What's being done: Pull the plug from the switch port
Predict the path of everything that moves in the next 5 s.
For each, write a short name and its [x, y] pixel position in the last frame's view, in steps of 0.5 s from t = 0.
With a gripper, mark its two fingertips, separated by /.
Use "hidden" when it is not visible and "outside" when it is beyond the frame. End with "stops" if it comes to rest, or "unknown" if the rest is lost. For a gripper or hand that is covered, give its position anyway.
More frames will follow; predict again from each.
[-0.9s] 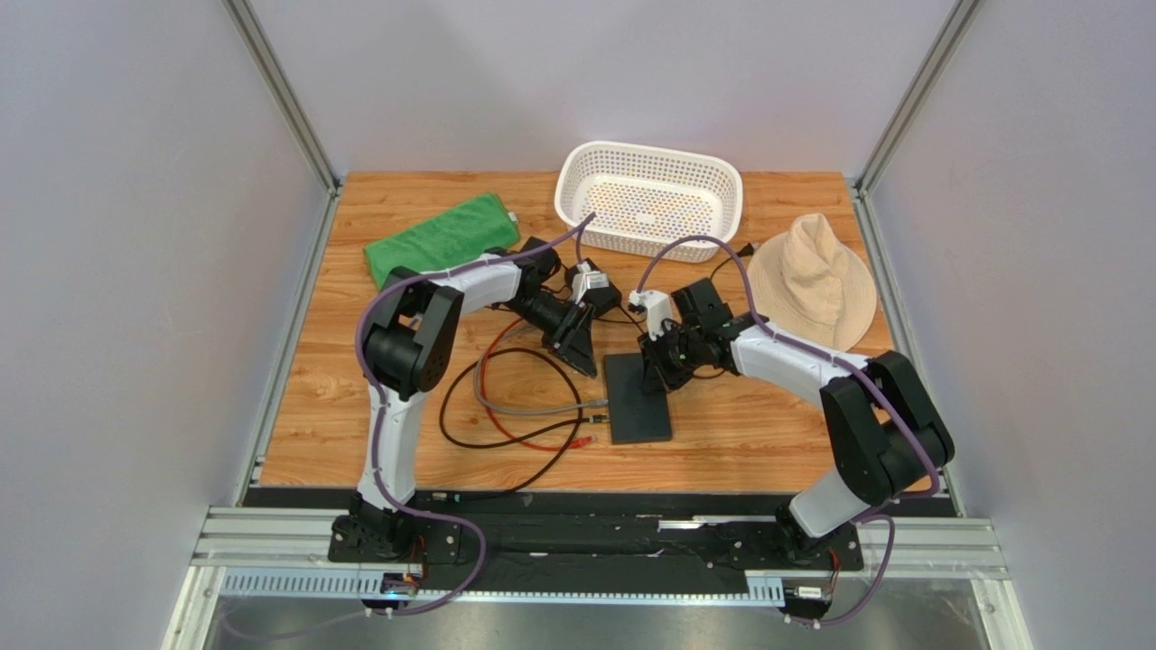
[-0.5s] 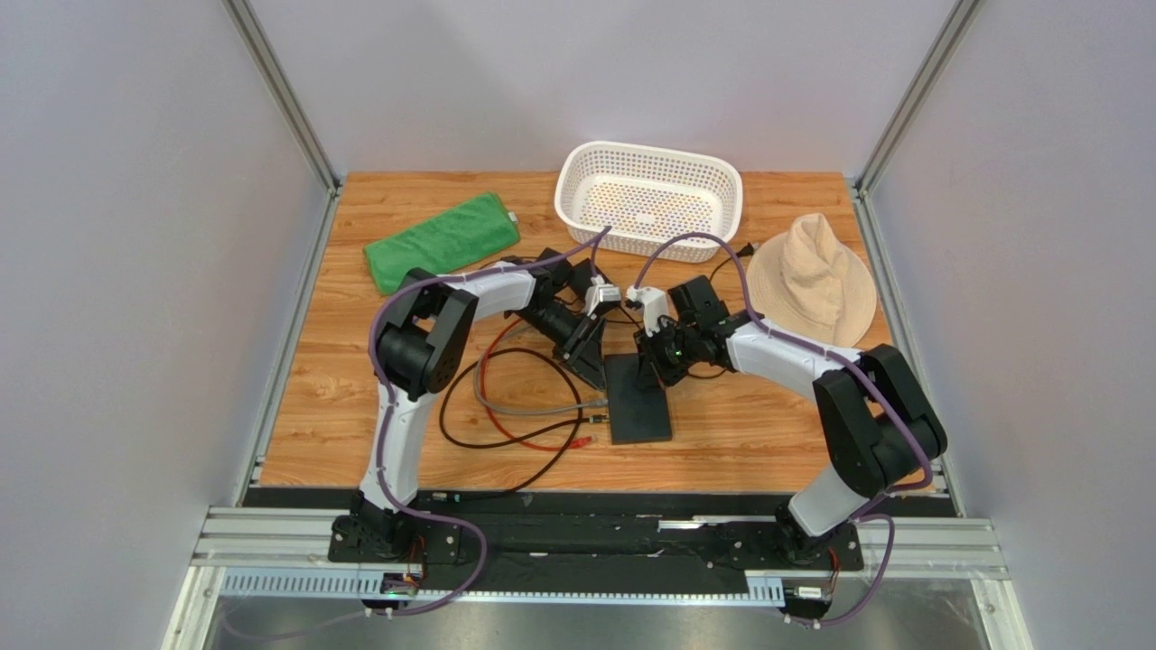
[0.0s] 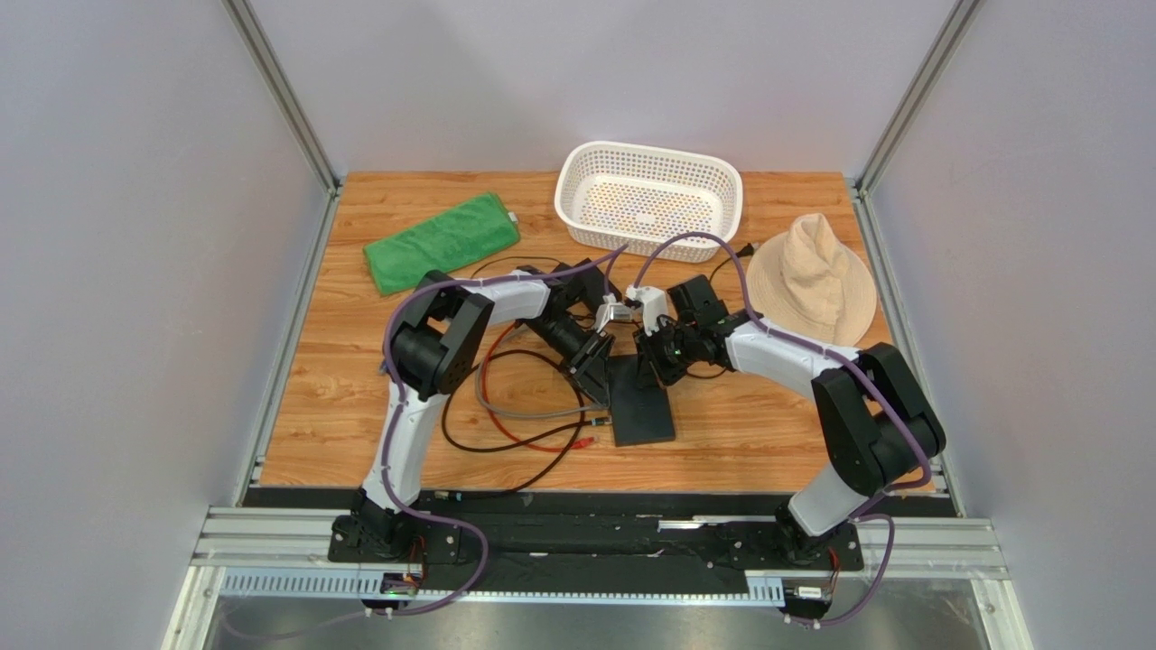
grey ethernet cable: [533, 374] [533, 374] [534, 375] [535, 376] [533, 376] [532, 370] [528, 367] [524, 363] [495, 311] [481, 363] [480, 365]
robot's left gripper: [604, 405]/[610, 407] [604, 405]/[608, 406] [608, 407]/[610, 407] [607, 405]/[608, 405] [602, 408]/[603, 407] [599, 406]/[600, 406] [601, 396]/[602, 396] [592, 393]/[593, 393] [546, 307]/[546, 308] [570, 322]/[578, 329] [595, 395]/[601, 398]

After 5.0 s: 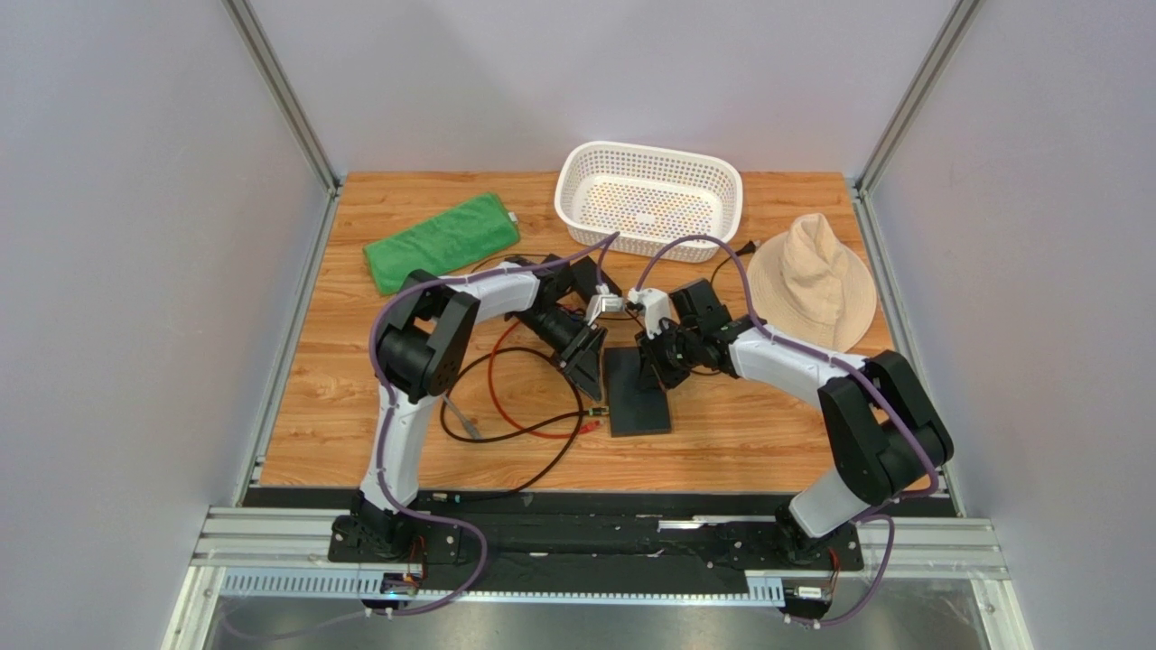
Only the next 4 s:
black ethernet cable: [515, 419] [515, 419] [515, 419] [515, 419] [515, 419] [515, 419] [513, 422] [508, 421] [483, 402]
robot's left gripper: [595, 395]/[601, 398] [599, 407]/[605, 408] [602, 411]/[607, 411] [606, 412]/[606, 412] [606, 412]/[606, 412] [606, 411]/[606, 411] [606, 410]/[606, 410] [599, 413]/[599, 413] [537, 336]/[537, 336]

